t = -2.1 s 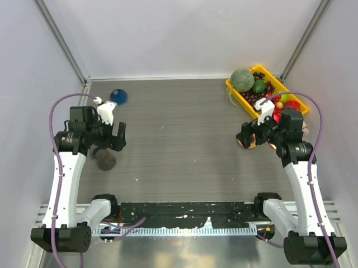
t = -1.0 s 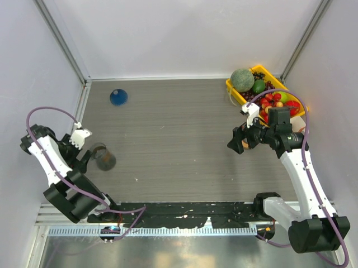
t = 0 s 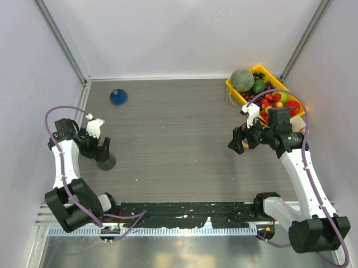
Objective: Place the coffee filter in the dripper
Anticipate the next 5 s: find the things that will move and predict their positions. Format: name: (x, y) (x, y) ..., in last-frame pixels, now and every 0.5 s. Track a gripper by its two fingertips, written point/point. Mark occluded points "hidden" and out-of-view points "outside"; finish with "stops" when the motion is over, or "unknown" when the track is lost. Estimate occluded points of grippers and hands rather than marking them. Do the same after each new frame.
glass carafe: (103, 157) (113, 156) (142, 149) (179, 136) (185, 149) (187, 152) stops
wooden ring holder: (248, 140) (248, 140) (248, 140) (248, 140) (248, 140) (248, 140) (248, 140) hidden (250, 136) (241, 131) (217, 124)
robot's left gripper: (94, 150)/(109, 157) (99, 150)/(112, 155) (141, 136)/(147, 150) (182, 131)/(183, 145) (188, 142)/(189, 157) (188, 137)/(188, 156) (155, 114)/(166, 132) (144, 125)/(159, 137) (142, 124)/(158, 135) (138, 121)/(154, 129) (148, 121)/(159, 132)
robot's right gripper: (229, 146)/(242, 135) (229, 145)/(243, 135) (230, 145)/(243, 135) (241, 138)/(256, 131) (238, 140)/(253, 132) (238, 143)/(251, 135) (242, 146)/(258, 135) (242, 152)/(253, 138) (246, 145)/(251, 138) (255, 124)/(256, 122) (217, 131)/(218, 130)

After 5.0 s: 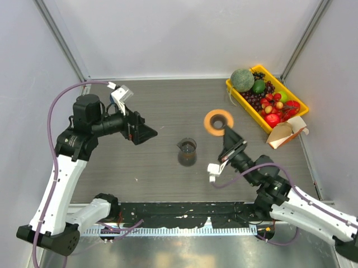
wooden ring holder: (219, 122) (188, 145) (190, 144) (192, 143) (186, 141) stops
robot's left gripper: (145, 120)/(158, 132) (169, 142)/(173, 142) (178, 147)/(179, 148) (181, 145)/(181, 145) (176, 142)/(176, 141) (176, 142)/(177, 141) (179, 140)/(179, 139) (178, 141)/(179, 140) (177, 143)/(178, 142) (170, 144)/(174, 138) (159, 144)/(163, 150)
robot's right gripper: (223, 127)/(223, 126) (195, 147)/(195, 147) (197, 147)/(196, 147) (198, 147)/(198, 146) (213, 135)/(215, 122) (227, 141)/(235, 121) (211, 149)/(219, 136) (205, 146)/(214, 136) (205, 146)/(214, 136) (206, 147)/(214, 136) (207, 152)/(214, 142)

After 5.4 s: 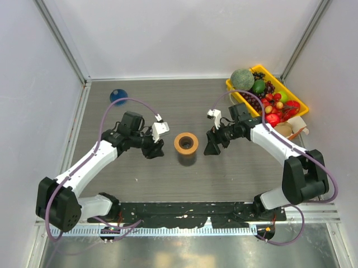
blue ribbed dripper cone: (119, 97) (119, 97) (119, 97) (119, 97) (119, 97) (119, 97) (119, 97) (119, 97) (119, 97) (127, 101) (148, 113)
robot's left gripper: (161, 147)/(164, 154) (171, 146)/(172, 153) (175, 148)/(177, 154) (176, 145)/(178, 152) (176, 143)/(179, 151) (148, 125)/(158, 137) (105, 98)/(120, 105) (106, 91)/(117, 100) (110, 88)/(115, 93) (116, 93)/(116, 93) (128, 92)/(128, 92)
robot's right gripper: (205, 154)/(211, 144) (201, 152)/(205, 144) (200, 154)/(202, 147) (200, 154)/(202, 147) (200, 154)/(202, 147) (206, 156)/(209, 145) (212, 152)/(221, 137) (214, 151)/(224, 136) (215, 151)/(224, 136) (217, 151)/(227, 135) (221, 146)/(232, 129)

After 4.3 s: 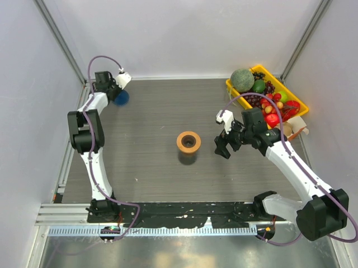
blue ribbed dripper cone: (120, 98) (141, 109) (163, 120) (178, 129) (187, 134) (189, 136) stops
robot's left gripper: (115, 92)/(115, 92) (117, 86)/(118, 86) (154, 116)/(154, 116) (177, 132)/(178, 132) (181, 131)/(181, 131) (181, 133)/(182, 133) (175, 129)/(184, 130) (166, 123)/(170, 124) (175, 132)/(180, 132) (181, 134)/(183, 134) (181, 134)/(182, 134)
robot's right gripper: (216, 152)/(225, 137) (220, 149)/(231, 132) (222, 146)/(234, 129) (223, 149)/(234, 133) (222, 151)/(234, 135) (223, 151)/(234, 135) (222, 148)/(233, 131) (208, 136)/(218, 125) (200, 132)/(207, 127) (198, 134)/(203, 131) (196, 132)/(198, 131)

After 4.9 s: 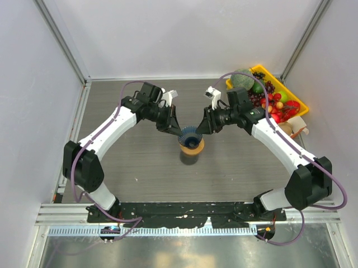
robot's left gripper: (181, 134)/(182, 134) (180, 133)/(181, 133) (180, 132)/(181, 132) (180, 133)/(181, 132) (181, 133)/(181, 133) (181, 133)/(182, 133) (181, 134)/(182, 134) (181, 134)/(182, 134) (180, 133)/(183, 134) (175, 133)/(184, 134) (166, 125)/(181, 126)
robot's right gripper: (196, 132)/(198, 130) (196, 131)/(197, 130) (196, 129)/(197, 128) (196, 129)/(196, 129) (195, 129)/(196, 128) (195, 129)/(196, 128) (195, 129)/(196, 128) (195, 128)/(196, 127) (195, 131)/(196, 128) (193, 138)/(200, 131) (193, 133)/(202, 123)

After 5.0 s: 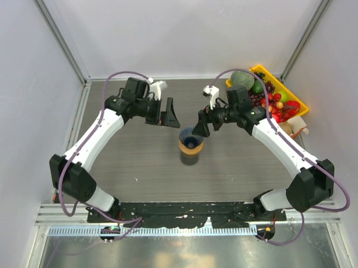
brown paper coffee filter: (282, 131) hidden hidden hidden hidden hidden (277, 133) (274, 133) (270, 134) stops
robot's left gripper: (165, 124)/(179, 125) (149, 125)/(162, 130) (145, 126)/(157, 137) (152, 129)/(161, 141) (154, 131)/(162, 142) stops
robot's right gripper: (193, 133)/(202, 122) (216, 143)/(226, 128) (254, 150)/(266, 137) (271, 139)/(273, 125) (273, 138)/(268, 124) (273, 137)/(268, 126) (272, 131)/(271, 128) (270, 129)/(269, 129) (265, 131)/(263, 128) (267, 138)/(261, 123) (262, 132)/(261, 129)

